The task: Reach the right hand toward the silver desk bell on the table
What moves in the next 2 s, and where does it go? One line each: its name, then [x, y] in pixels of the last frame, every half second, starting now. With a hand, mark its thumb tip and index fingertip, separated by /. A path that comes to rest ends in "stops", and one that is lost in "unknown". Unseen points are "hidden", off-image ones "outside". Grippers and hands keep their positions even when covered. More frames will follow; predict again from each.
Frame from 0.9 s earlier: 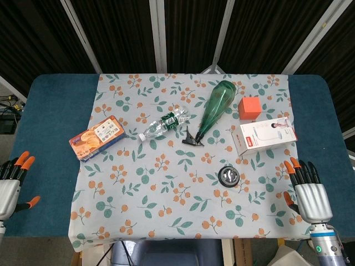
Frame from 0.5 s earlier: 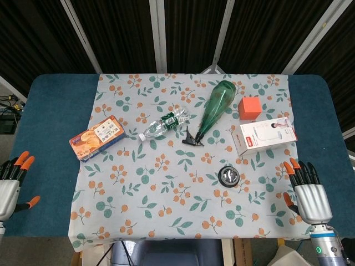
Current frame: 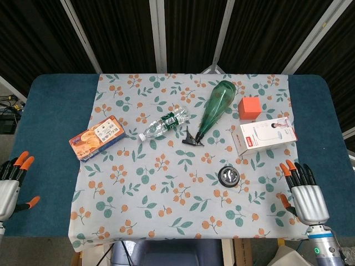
right robot hand: [282, 195]/[281, 164] [265, 189]/[254, 166] [246, 190]/[233, 168] [239, 193]/[225, 173] [237, 195]/[223, 177]

